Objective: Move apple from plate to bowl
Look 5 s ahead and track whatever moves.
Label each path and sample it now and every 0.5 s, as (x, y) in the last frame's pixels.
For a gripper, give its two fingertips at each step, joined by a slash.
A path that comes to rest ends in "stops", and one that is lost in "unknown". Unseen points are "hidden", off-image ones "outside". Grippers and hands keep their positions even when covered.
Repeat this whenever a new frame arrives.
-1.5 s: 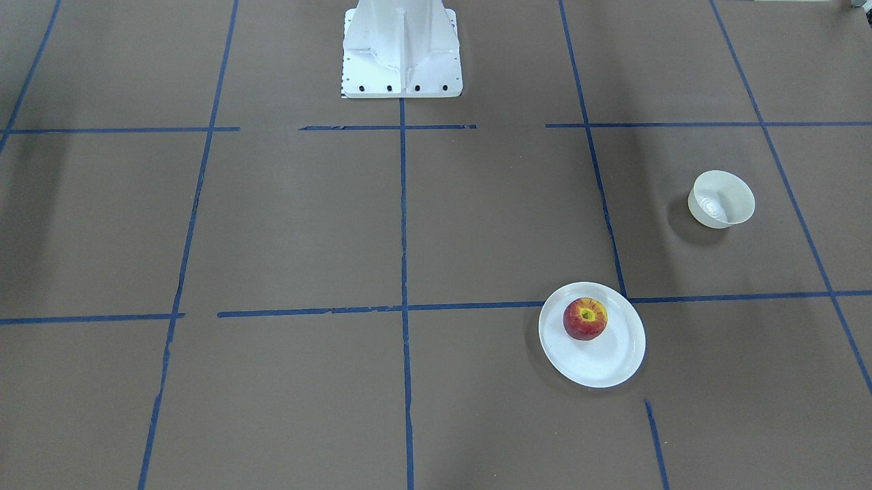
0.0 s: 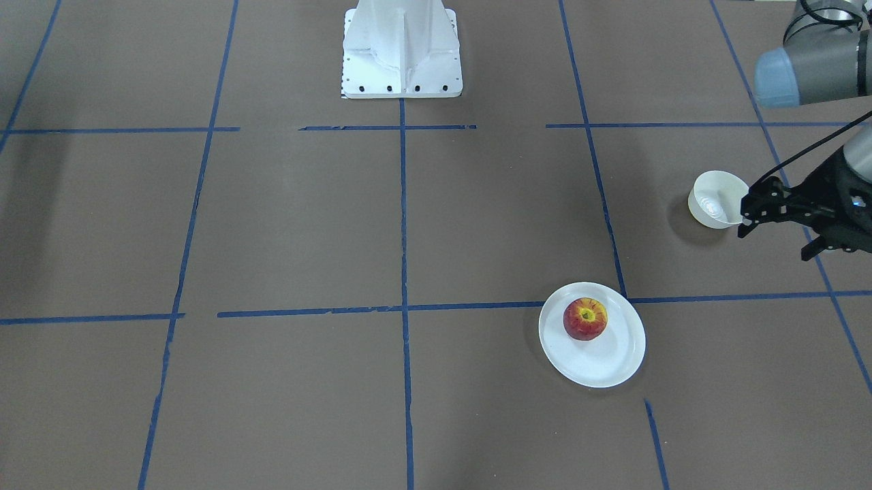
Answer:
red apple: (585, 318) (585, 318) (585, 318) (585, 318) (585, 318) (585, 318) (586, 318) (637, 304) (690, 249) (741, 193) (730, 199)
robot's left gripper: (807, 260)/(745, 238) (693, 288)/(636, 278) (641, 315)/(585, 314) (616, 333)/(564, 335) (611, 331)/(560, 333) (603, 325)/(553, 327) (604, 329)/(560, 331) (651, 314)/(610, 315) (714, 241)/(674, 240) (753, 203)/(717, 201) (755, 202)/(721, 202)

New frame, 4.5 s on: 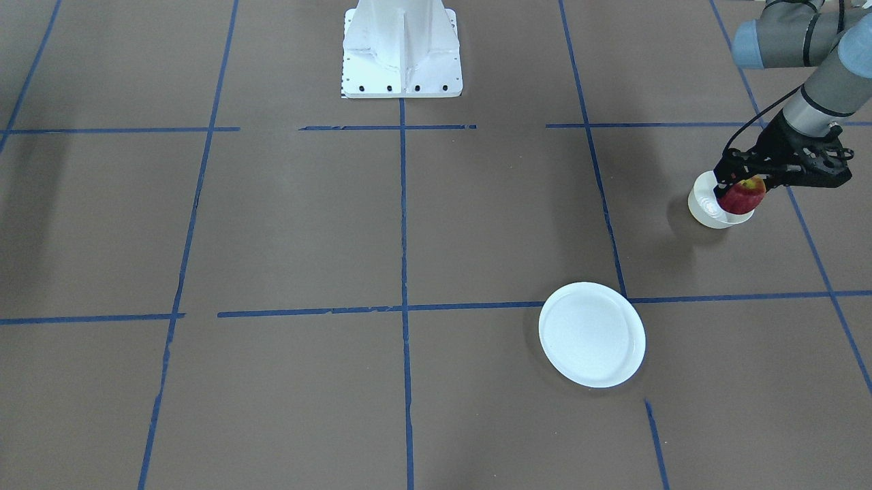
red apple: (741, 193) (730, 199) stops
robot's left gripper: (752, 203)/(717, 201) (755, 202)/(721, 201) (757, 203)/(714, 202) (751, 196)/(706, 192) (826, 220)/(768, 211) outside/(871, 183) outside outside outside outside outside

